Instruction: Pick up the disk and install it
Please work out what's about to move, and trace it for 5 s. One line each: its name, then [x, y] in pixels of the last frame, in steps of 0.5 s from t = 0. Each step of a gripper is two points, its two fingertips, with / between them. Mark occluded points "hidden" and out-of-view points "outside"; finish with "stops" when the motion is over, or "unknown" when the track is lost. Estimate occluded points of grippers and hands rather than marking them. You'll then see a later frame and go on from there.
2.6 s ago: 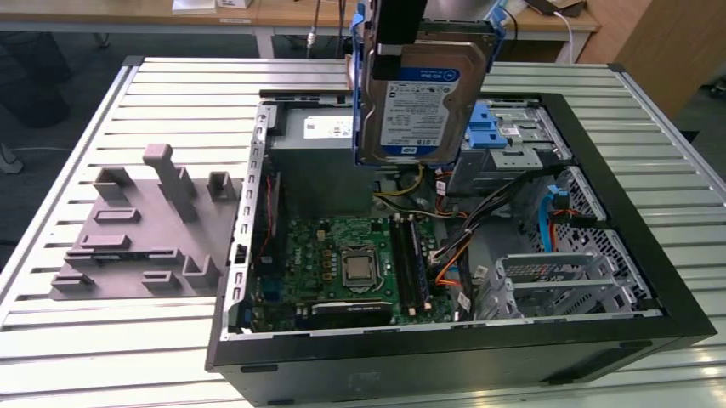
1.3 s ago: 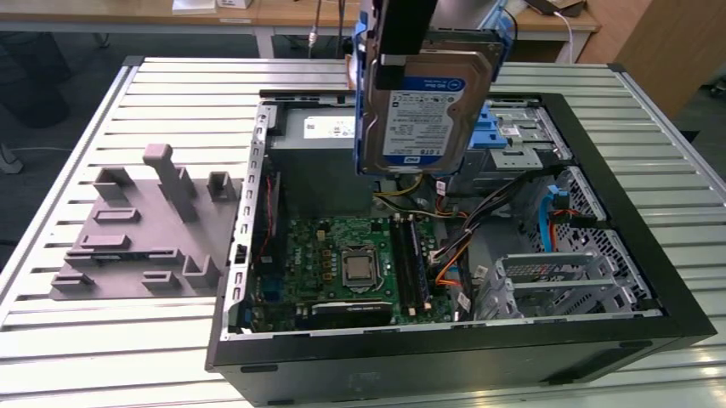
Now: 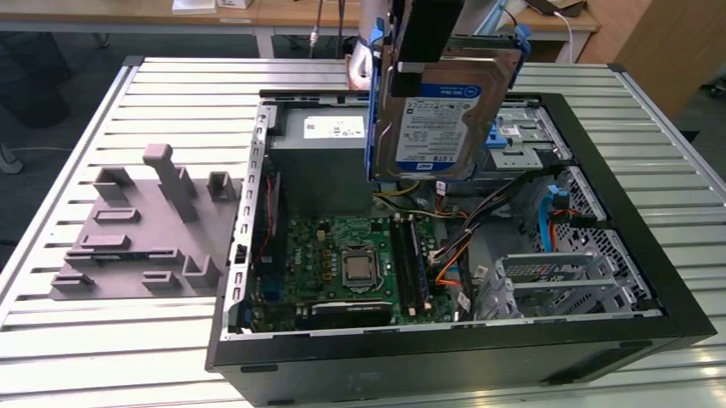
hard disk in blue caddy: [437, 112] [441, 118] [444, 124] [447, 130] [454, 141] [461, 151] [466, 157] [469, 159] [471, 161] [474, 164] [478, 166]
black two-finger gripper: [406, 95]/[405, 80] [409, 102]/[408, 86] [411, 108]/[410, 92] [413, 114]/[412, 99] [419, 126]/[417, 109] [425, 137]/[423, 120] [430, 143]/[427, 126] [433, 145]/[431, 128] [436, 148]/[434, 131] [440, 150]/[437, 133] [443, 152]/[441, 136]

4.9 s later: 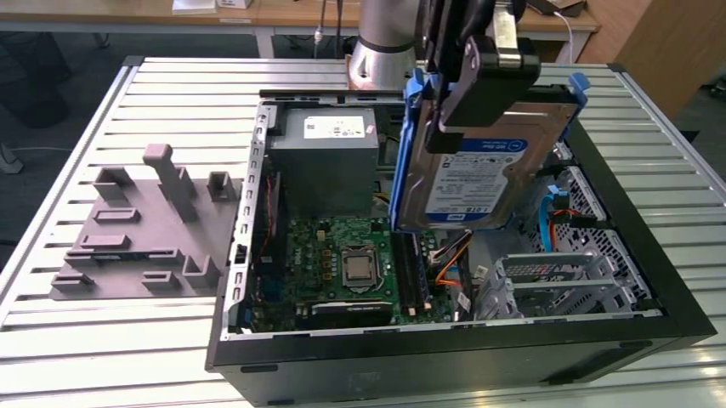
hard disk in blue caddy: [476, 165] [482, 168] [488, 171] [493, 174] [501, 176] [508, 177] [516, 178] [517, 179] [520, 186] [526, 190] [535, 193]
black two-finger gripper: [442, 152]/[440, 135] [448, 155]/[445, 138] [453, 158]/[451, 141] [458, 161]/[456, 144] [466, 163]/[464, 146] [475, 165]/[472, 148] [483, 167]/[480, 150] [484, 168]/[481, 151] [487, 174]/[483, 157] [494, 178]/[490, 162] [505, 181]/[500, 164]

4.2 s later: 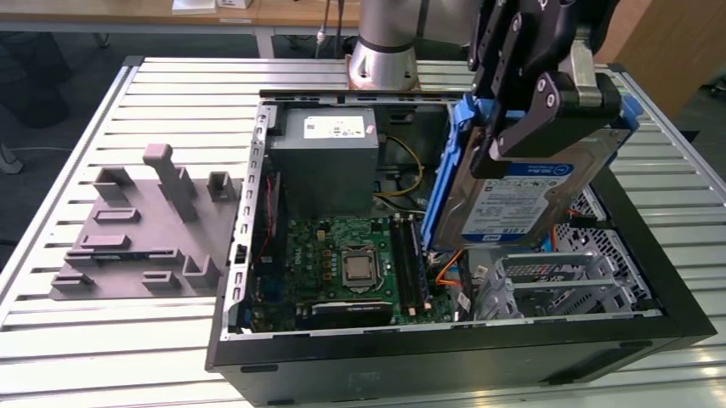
hard disk in blue caddy: [521, 188] [530, 191] [537, 193] [540, 194] [544, 195] [548, 195] [554, 198] [559, 202] [561, 203] [564, 205] [570, 207]
black two-finger gripper: [488, 177]/[484, 160] [498, 180]/[494, 163] [506, 182]/[502, 165] [510, 182]/[506, 165] [514, 183]/[509, 166] [519, 185]/[514, 168] [525, 187]/[521, 170] [531, 192]/[526, 175] [532, 193]/[528, 176] [536, 195]/[531, 178] [543, 197]/[538, 180]

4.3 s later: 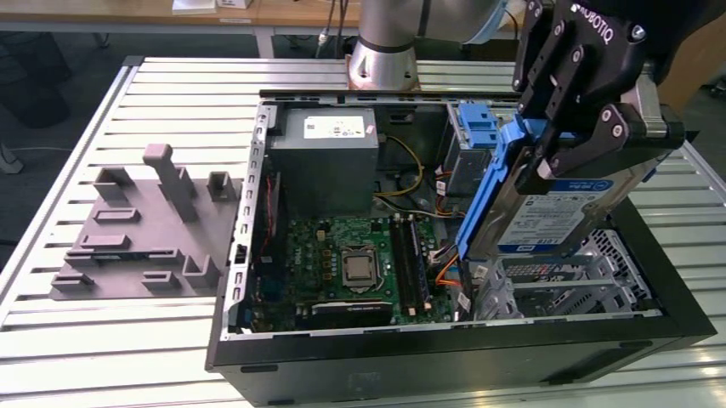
hard disk in blue caddy: [561, 204] [567, 206] [573, 208] [579, 210] [585, 212] [587, 212] [592, 213] [597, 215] [601, 217] stops
black two-finger gripper: [533, 194]/[529, 177] [540, 196]/[535, 179] [547, 198]/[542, 181] [554, 201]/[548, 184] [560, 203]/[555, 186] [563, 203]/[557, 186] [568, 204]/[563, 187] [573, 206]/[568, 189] [577, 208]/[571, 191] [579, 208]/[573, 191] [583, 209]/[577, 192]

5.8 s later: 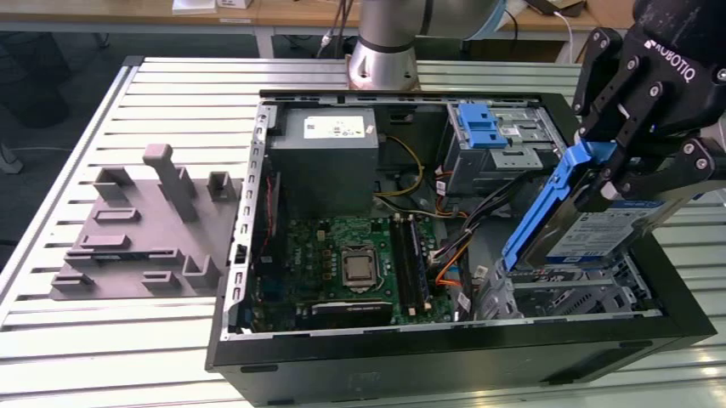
hard disk in blue caddy: [611, 221] [612, 222] [612, 223] [612, 225] [611, 226] [609, 228] [608, 229] [607, 230] [606, 231] stops
black two-finger gripper: [591, 211]/[584, 194] [592, 212]/[585, 195] [592, 213]/[585, 196] [592, 215]/[585, 198] [591, 217]/[585, 200] [589, 218]/[582, 201] [588, 220]/[581, 203] [586, 221]/[579, 204] [586, 222]/[579, 205] stops

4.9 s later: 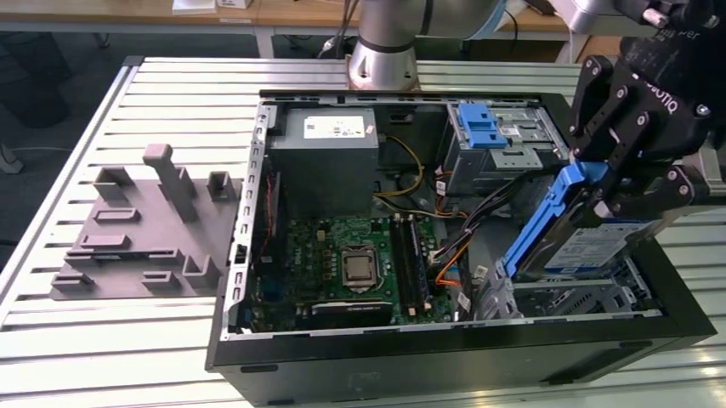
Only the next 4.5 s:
hard disk in blue caddy: [606, 236] [604, 238] [602, 240] [601, 240] [586, 252] [547, 283] [539, 289] stops
black two-finger gripper: [585, 227]/[579, 210] [583, 229]/[576, 212] [580, 232]/[573, 215] [580, 232]/[573, 215] [580, 233]/[570, 212] [580, 236]/[563, 202] [574, 238]/[558, 206] [569, 234]/[559, 214] [566, 227]/[563, 221] [566, 227]/[563, 221]

